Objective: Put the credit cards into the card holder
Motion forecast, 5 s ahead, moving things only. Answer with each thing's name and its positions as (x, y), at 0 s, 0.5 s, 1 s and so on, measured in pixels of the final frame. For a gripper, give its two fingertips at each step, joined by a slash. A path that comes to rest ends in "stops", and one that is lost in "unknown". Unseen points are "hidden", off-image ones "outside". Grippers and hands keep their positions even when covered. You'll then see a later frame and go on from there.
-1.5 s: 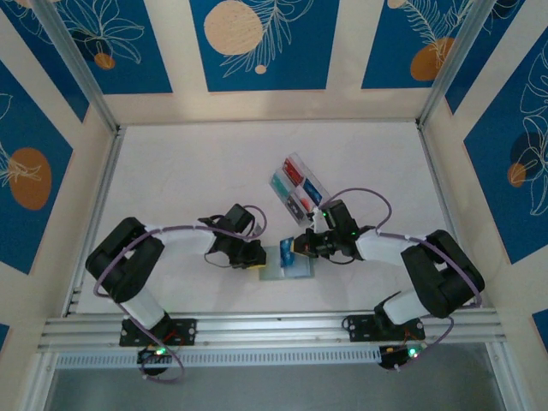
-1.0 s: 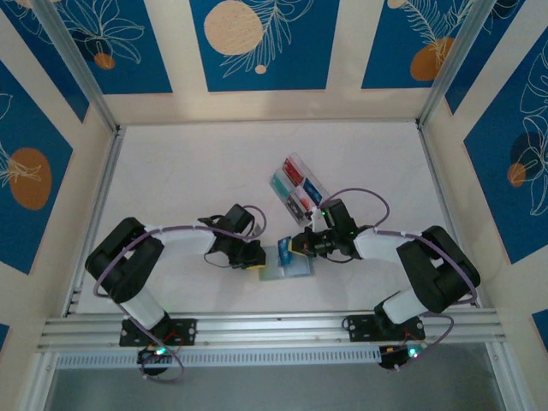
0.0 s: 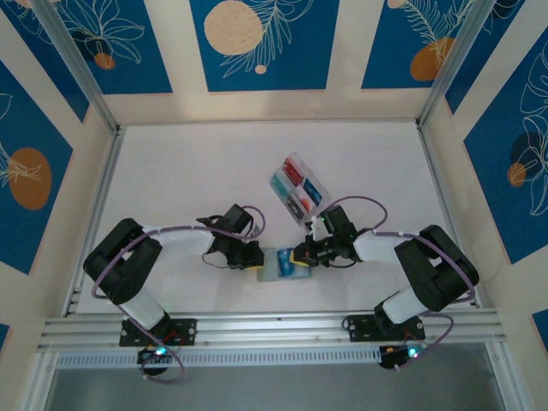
blue credit card: (287, 262) (286, 263) (284, 264) (281, 265) (278, 266) (275, 266) (270, 267) (266, 267) stops
robot's right gripper: (291, 260)/(291, 260) (291, 262)/(291, 263) (289, 262)/(289, 262) (286, 263)/(287, 263) (284, 264)/(284, 264) (282, 263)/(282, 263) (274, 265)/(274, 265) (267, 262)/(276, 265) (286, 257)/(290, 257) (285, 256)/(293, 255) (288, 258)/(297, 257)

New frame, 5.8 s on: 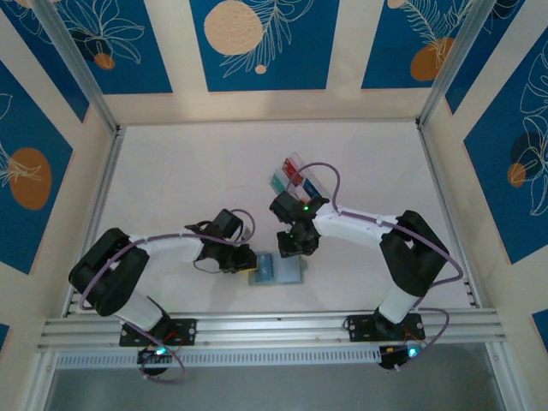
robot's left gripper: (252, 269)/(256, 268) (252, 269)/(256, 268) (256, 270)/(260, 269) (262, 271)/(265, 270) (253, 273)/(257, 271) (253, 256)/(258, 254) (256, 262)/(261, 261) (256, 261)/(261, 260) (255, 263)/(260, 262) (254, 264)/(259, 262) (263, 259)/(268, 258)
robot's right gripper: (287, 254)/(294, 252) (286, 258)/(292, 257) (285, 256)/(285, 256) (266, 256)/(272, 255) (266, 238)/(277, 239) (305, 207)/(310, 207) (316, 187)/(325, 186) (308, 184)/(315, 183) (309, 188)/(312, 187) (309, 181)/(309, 181) (306, 205)/(306, 205)

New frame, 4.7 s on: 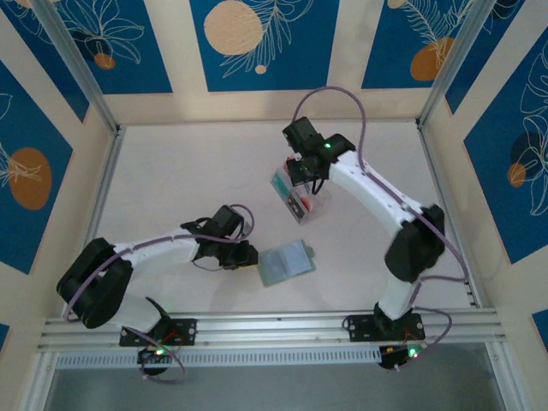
blue credit card: hidden (296, 247) (288, 247) (288, 243) (286, 246) (283, 250) (280, 252) (277, 252) (278, 258) (280, 264) (281, 270)
robot's left gripper: (252, 265)/(257, 264) (266, 265)/(272, 265) (260, 269)/(265, 269) (271, 257)/(276, 257) (269, 266)/(273, 266) (264, 266)/(268, 265) stops
robot's right gripper: (304, 172)/(305, 172) (301, 236)/(301, 236) (291, 240)/(291, 240) (292, 236)/(292, 236) (292, 241)/(292, 241) (286, 245)/(286, 245) (283, 246)/(283, 246) (280, 245)/(280, 245) (280, 253)/(280, 254) (283, 259)/(283, 259) (286, 264)/(286, 264)

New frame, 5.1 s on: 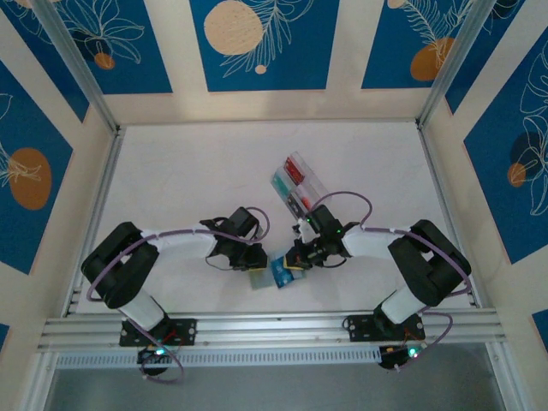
blue credit card: (282, 271) (279, 269) (278, 264) (276, 264) (273, 265) (269, 267) (266, 268) stops
robot's left gripper: (260, 267)/(264, 267) (260, 267)/(264, 267) (259, 267)/(263, 267) (259, 267)/(263, 267) (259, 268)/(263, 267) (257, 259)/(258, 258) (247, 273)/(247, 273) stops
robot's right gripper: (286, 266)/(286, 266) (282, 263)/(282, 263) (280, 258)/(280, 258) (279, 257)/(279, 257) (272, 259)/(272, 259) (272, 261)/(273, 261) (271, 262)/(275, 263) (270, 264)/(272, 264) (264, 264)/(273, 265) (279, 254)/(287, 254) (283, 256)/(291, 255)

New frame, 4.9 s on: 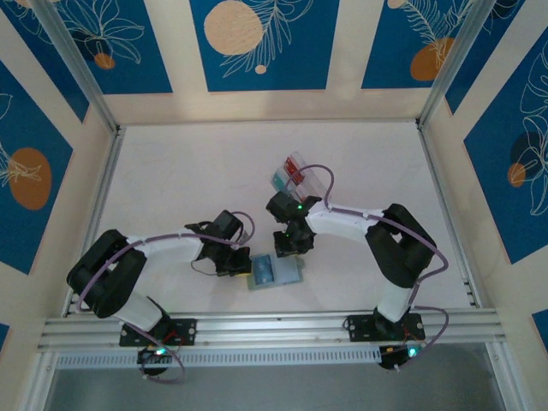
robot's right gripper: (283, 254)/(291, 253) (286, 257)/(286, 257) (282, 257)/(282, 256) (280, 255)/(288, 253) (282, 258)/(288, 256) (282, 257)/(282, 257) (270, 258)/(272, 257) (264, 261)/(276, 258) (262, 263)/(279, 261) (261, 265)/(283, 265) (257, 264)/(282, 264)

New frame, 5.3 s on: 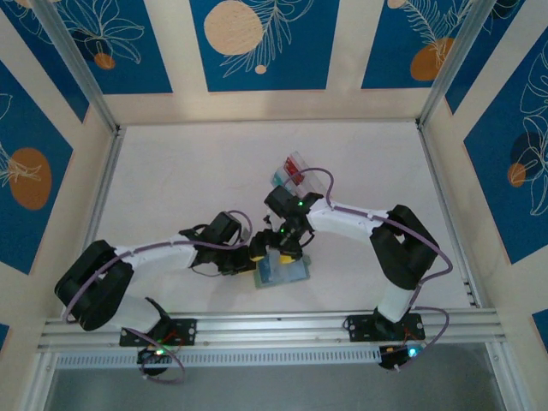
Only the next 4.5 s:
robot's left gripper: (252, 270)/(256, 269) (244, 272)/(252, 270) (245, 271)/(254, 268) (242, 267)/(252, 264) (262, 257)/(269, 255) (262, 264)/(269, 263) stops
robot's right gripper: (255, 260)/(278, 262) (250, 256)/(273, 260) (231, 232)/(253, 236) (278, 199)/(288, 201) (305, 193)/(309, 193) (308, 192)/(313, 192) (302, 198)/(310, 196) (305, 197)/(313, 193) stops

